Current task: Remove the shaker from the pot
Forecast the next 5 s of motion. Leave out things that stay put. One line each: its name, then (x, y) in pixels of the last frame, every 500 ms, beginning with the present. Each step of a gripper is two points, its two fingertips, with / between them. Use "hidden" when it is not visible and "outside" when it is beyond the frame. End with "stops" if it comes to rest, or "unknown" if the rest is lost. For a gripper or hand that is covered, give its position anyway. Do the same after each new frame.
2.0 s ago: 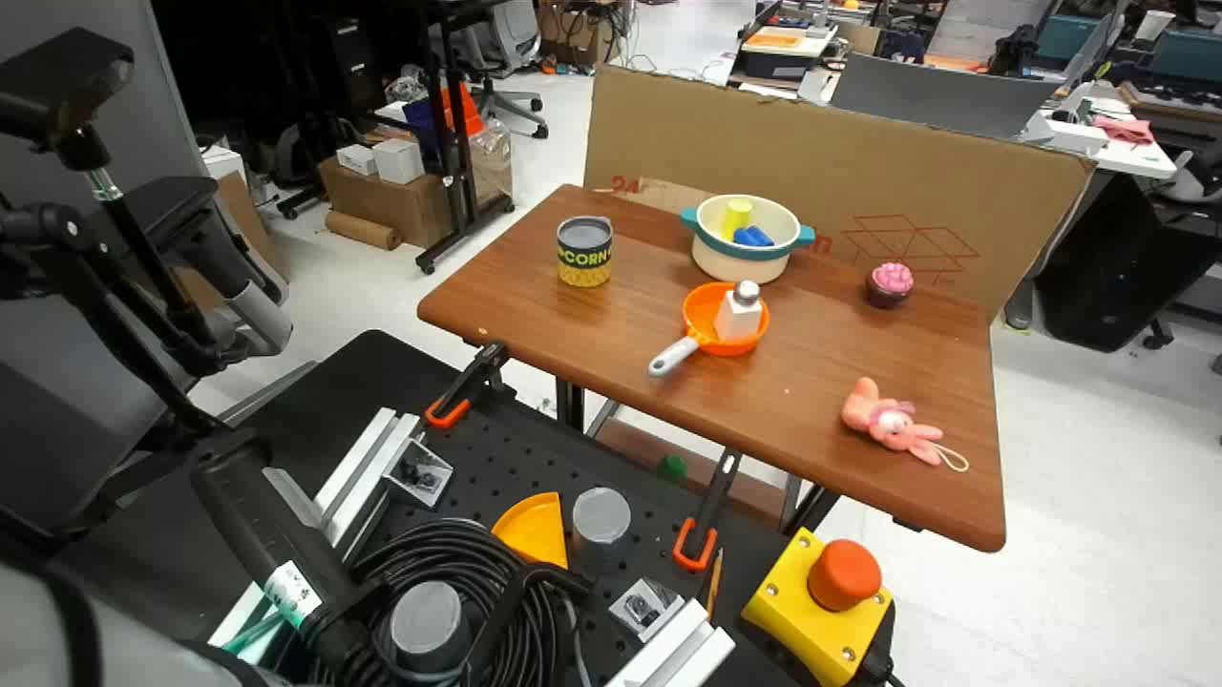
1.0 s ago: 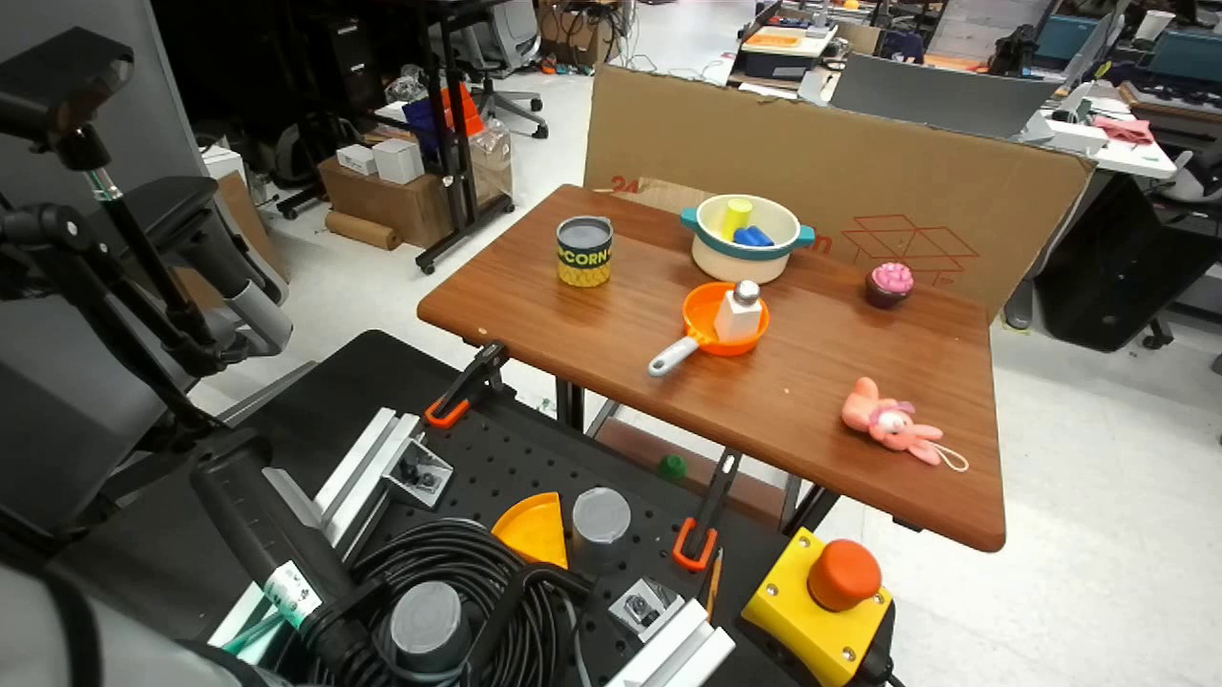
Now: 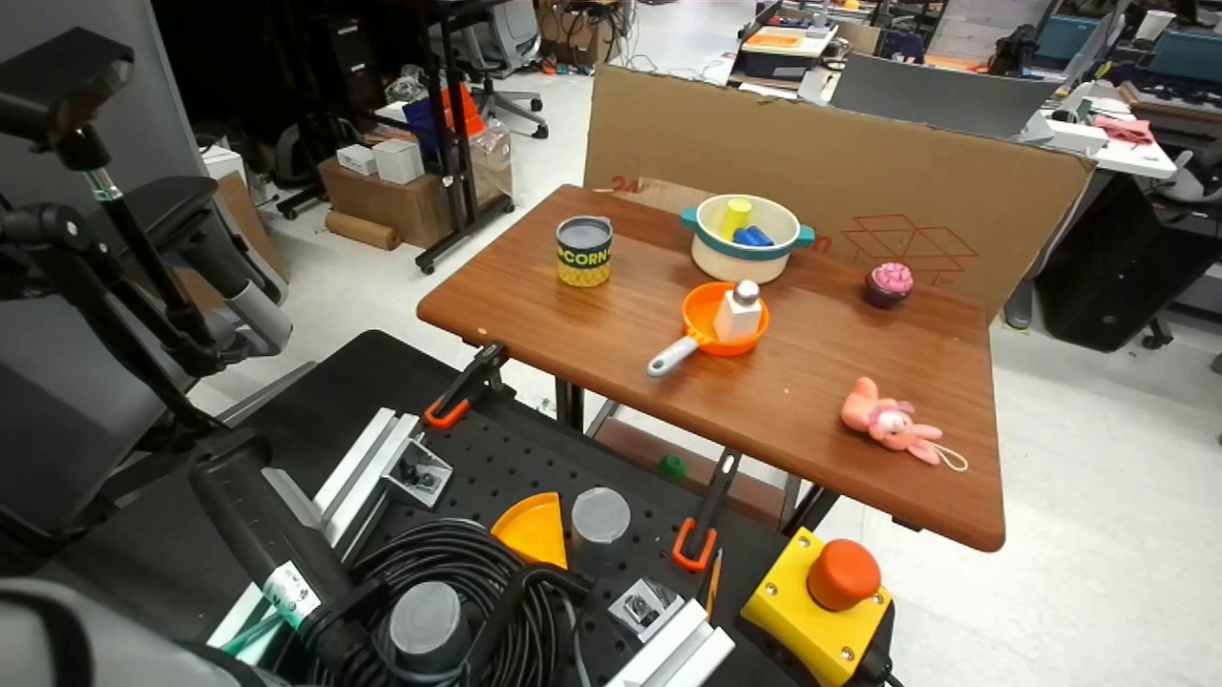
gripper: outside outside (748, 103)/(665, 71) (759, 144)/(671, 118) (828, 104)/(723, 95) (814, 129)/(714, 119) (743, 83)/(647, 61) (691, 29)/outside (733, 10)/outside (742, 7)/outside (810, 24)/outside

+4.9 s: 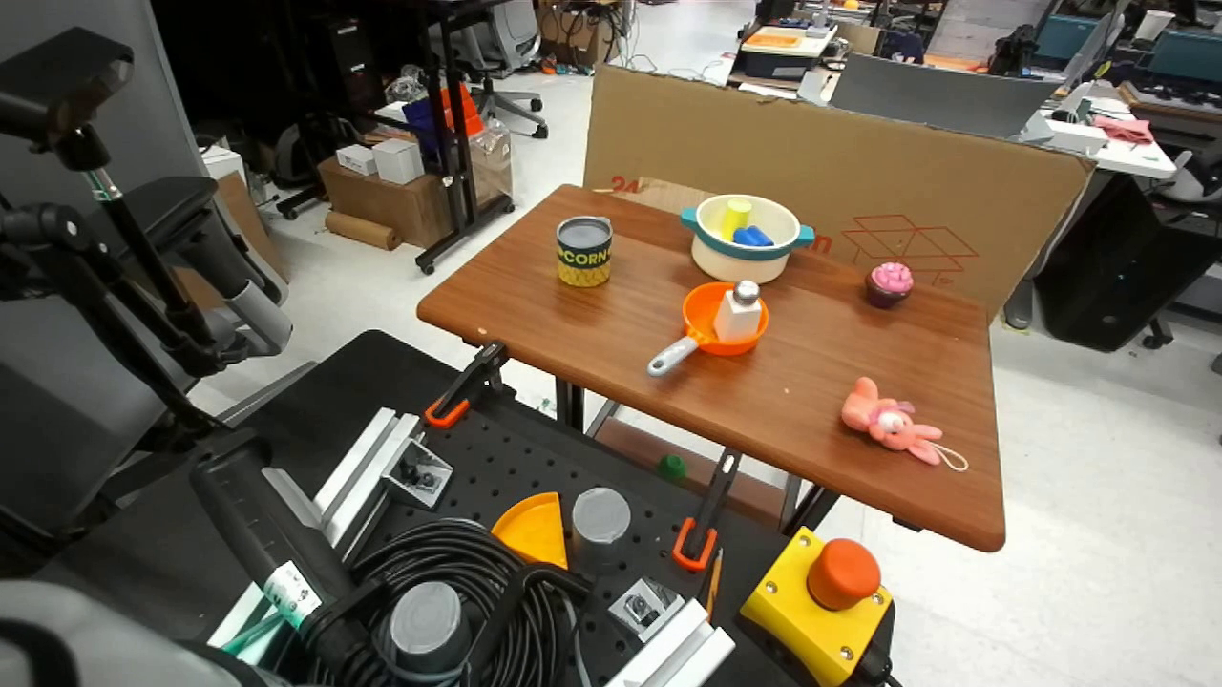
gripper: (769, 16)/outside (913, 60)/(794, 23) (904, 136)/(795, 98) (859, 187)/(763, 152) (810, 193)/(718, 164) (804, 196)/(706, 166) (829, 197)/(728, 161) (825, 198)/(723, 163) (843, 197)/(739, 165) (854, 227)/(755, 201) (839, 251)/(747, 225)

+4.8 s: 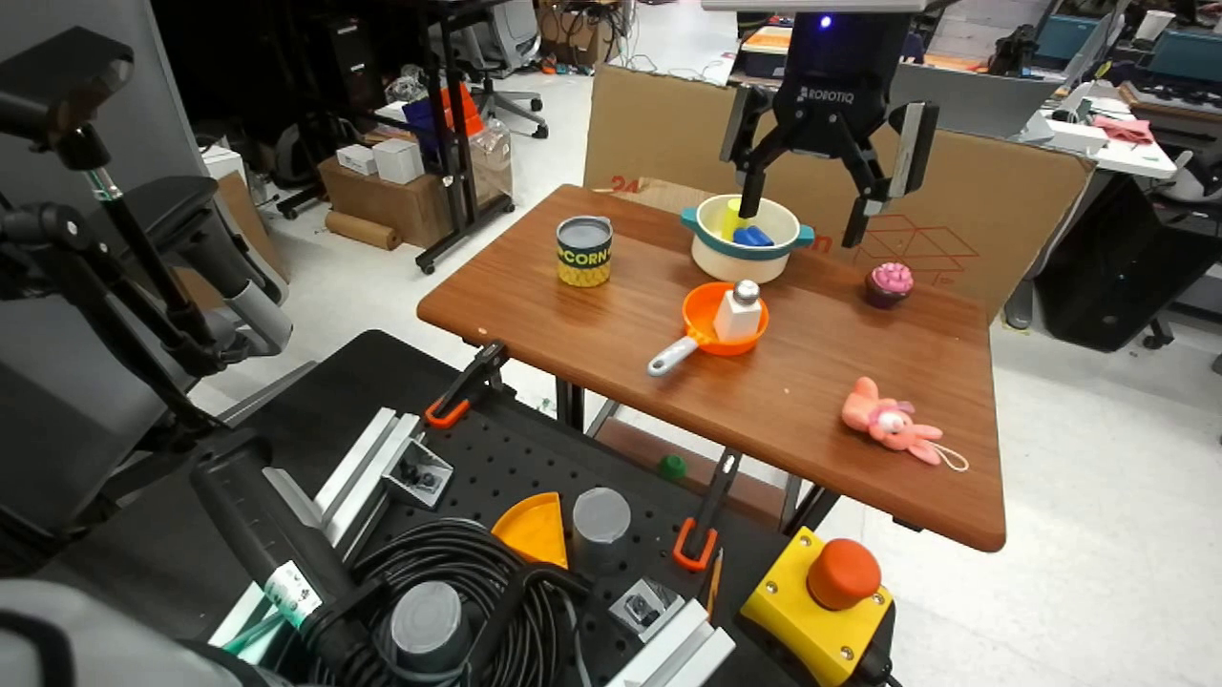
gripper: (845, 245)/(750, 219) (828, 250)/(739, 226) (809, 234)/(721, 216) (802, 235)/(713, 219) (795, 253)/(709, 233) (790, 274)/(706, 254) (788, 272)/(708, 250) (790, 270)/(709, 250) (796, 287)/(710, 271) (796, 295)/(709, 278) (772, 306)/(729, 298)

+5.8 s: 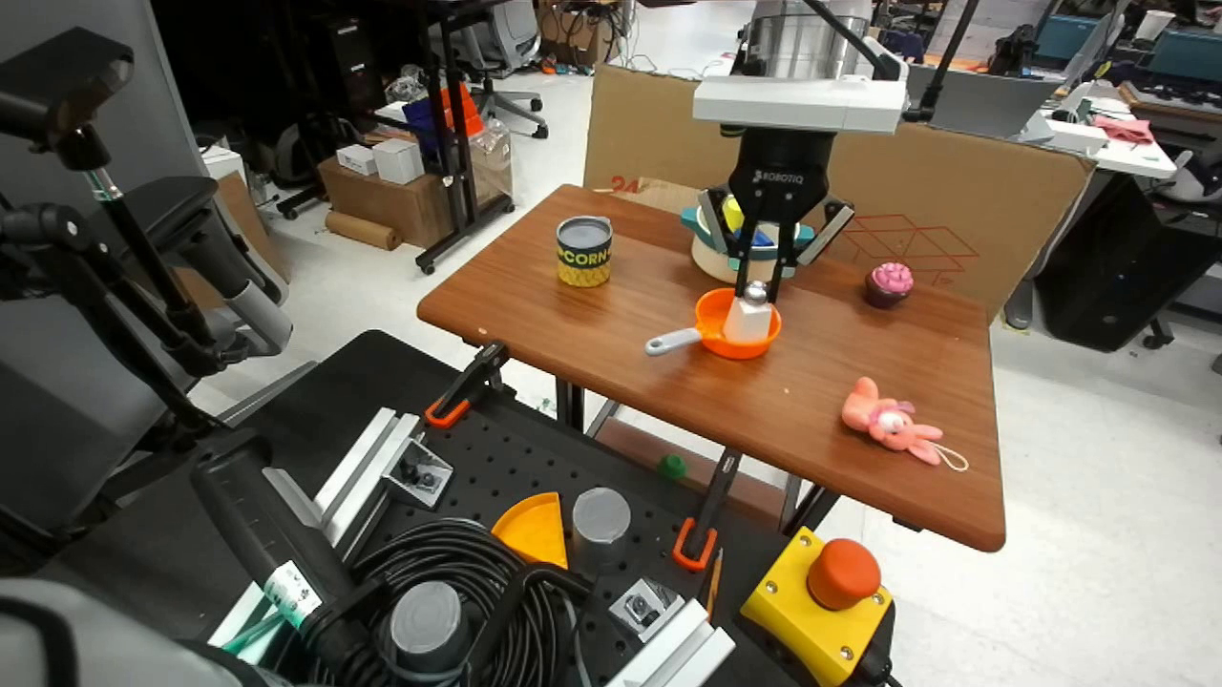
white shaker with silver cap: (750, 315) (750, 261) (750, 208) (719, 198) (688, 187) (669, 199) (657, 225) (644, 248) (634, 246) (605, 232) (586, 242)
gripper: (768, 300)/(742, 295) (776, 270)/(749, 264) (767, 188)/(742, 181) (728, 168)/(705, 161) (686, 158)/(662, 152) (703, 177)/(679, 171) (670, 207)/(645, 202) (659, 219)/(632, 216) (651, 213)/(624, 213) (614, 204)/(590, 203) (598, 218)/(573, 217)

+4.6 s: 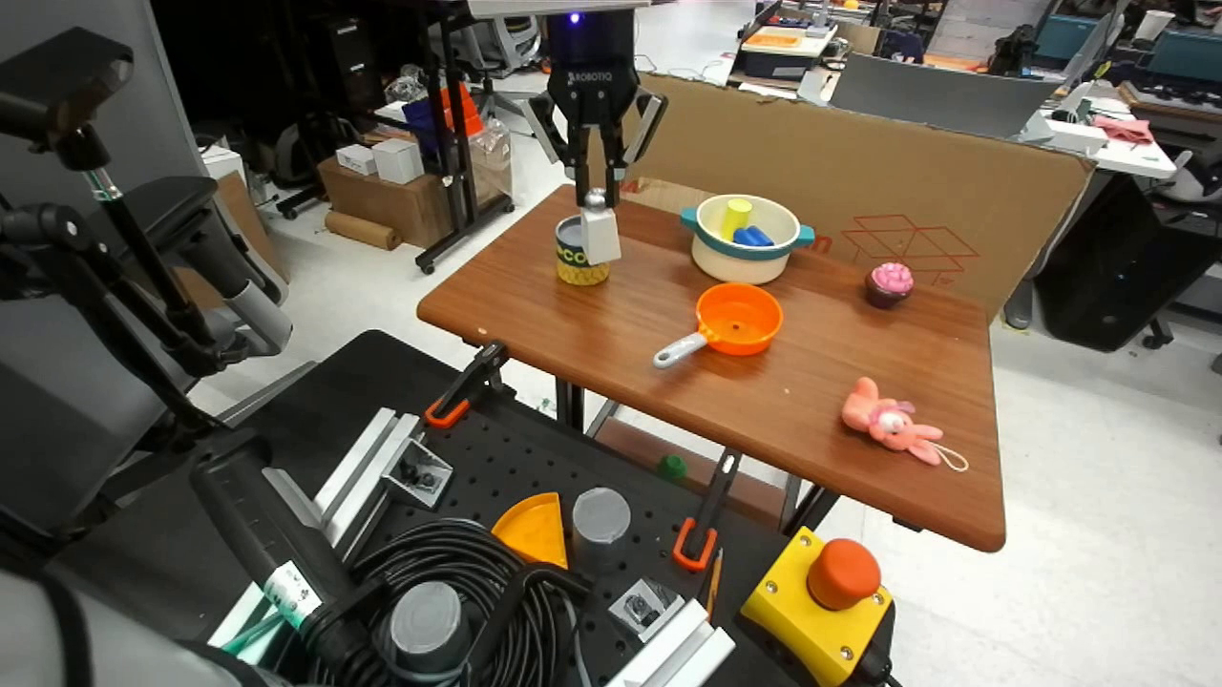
white shaker with silver cap: (600, 229) (584, 244) (577, 240) (576, 239) (575, 237) (578, 237) (580, 235) (580, 231) (578, 232) (575, 238) (578, 253)
gripper: (611, 205)/(586, 203) (596, 219)/(571, 218) (589, 216)/(564, 214) (586, 213)/(562, 211) (587, 212)/(563, 210) (591, 214)/(567, 212) (592, 212)/(569, 209) (589, 207)/(568, 204) (588, 207)/(567, 203) (586, 215)/(565, 212) (585, 232)/(561, 229)

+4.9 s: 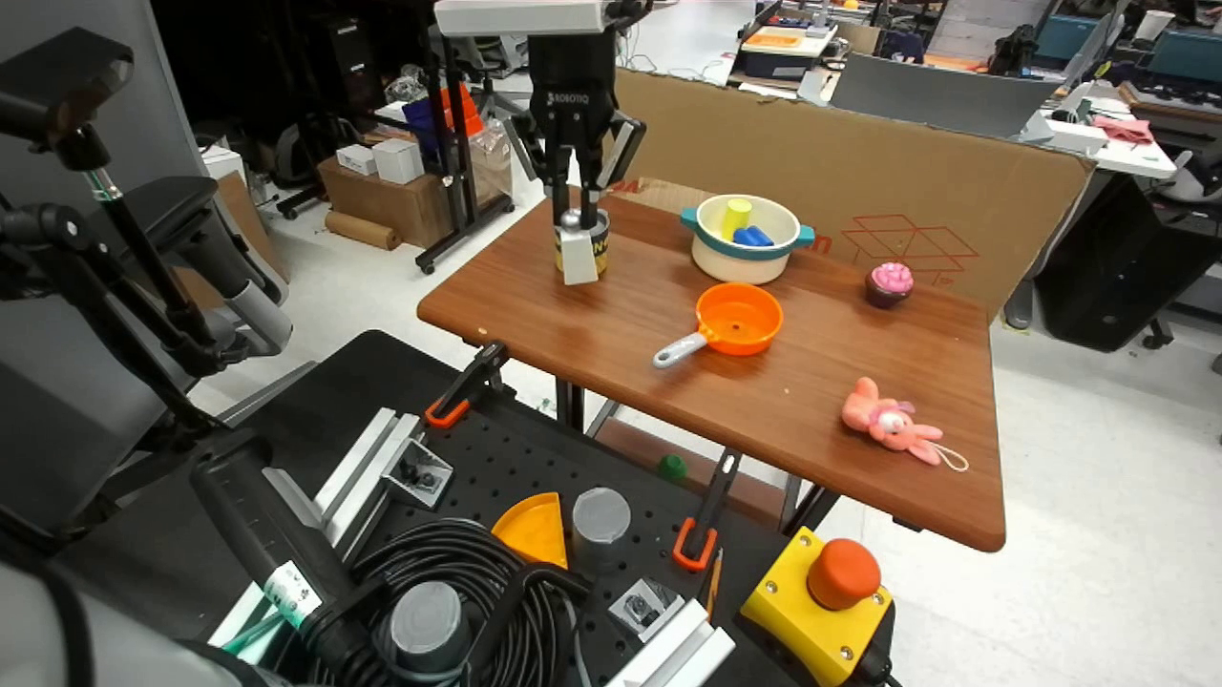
white shaker with silver cap: (577, 250) (582, 260) (611, 267) (610, 271) (594, 277) (555, 287) (535, 292) (544, 289) (556, 288) (563, 293) (571, 297)
gripper: (586, 226)/(564, 223) (593, 232)/(569, 229) (623, 240)/(598, 238) (647, 247)/(620, 247) (594, 240)/(568, 241) (557, 251)/(532, 253) (542, 266)/(518, 266) (556, 256)/(533, 256) (564, 260)/(541, 261) (564, 266)/(541, 267) (572, 261)/(532, 263)

